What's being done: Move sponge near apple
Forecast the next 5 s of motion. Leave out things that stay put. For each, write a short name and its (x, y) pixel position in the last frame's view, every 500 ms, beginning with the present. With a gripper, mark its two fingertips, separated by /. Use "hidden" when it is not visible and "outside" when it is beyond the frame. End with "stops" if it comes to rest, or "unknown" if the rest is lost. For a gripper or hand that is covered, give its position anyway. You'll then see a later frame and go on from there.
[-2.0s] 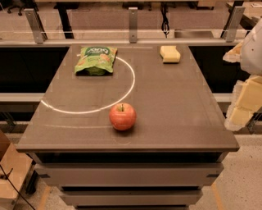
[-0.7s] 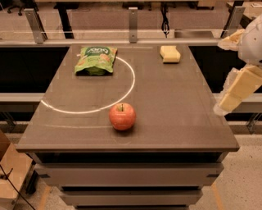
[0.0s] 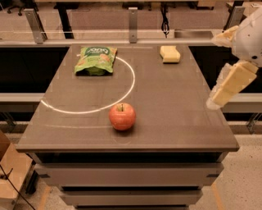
robot gripper: (210, 105)/(212, 40) (198, 92)/(204, 32) (188, 81)/(201, 26) (186, 75)/(204, 26) (185, 72)/(205, 27) (176, 67)/(200, 28) (166, 61)/(193, 30) (160, 57)/(187, 34) (156, 56)/(179, 38) (154, 58)/(173, 42) (155, 59)/(171, 44)

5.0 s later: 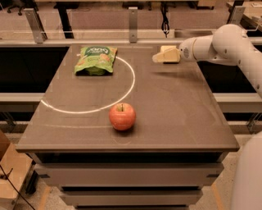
yellow sponge: (170, 54) (170, 54) (170, 54) (169, 54) (168, 53) (164, 41) (159, 30) (155, 36) (153, 39) (150, 56) (148, 72)
robot gripper: (155, 59)/(171, 44) (157, 60)/(171, 45) (158, 60)/(171, 46) (162, 59)/(167, 50) (165, 56)/(166, 51) (163, 44)/(165, 38) (163, 34)/(163, 26) (160, 40)/(160, 31) (157, 43)/(158, 34) (156, 59)/(155, 49) (154, 75)/(153, 64)

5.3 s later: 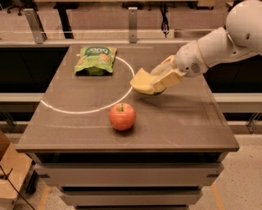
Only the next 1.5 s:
yellow sponge: (146, 82) (145, 90) (143, 98) (142, 103)
robot gripper: (153, 86)/(151, 74) (153, 100)/(153, 77) (153, 114)/(154, 80) (153, 124)/(155, 82)

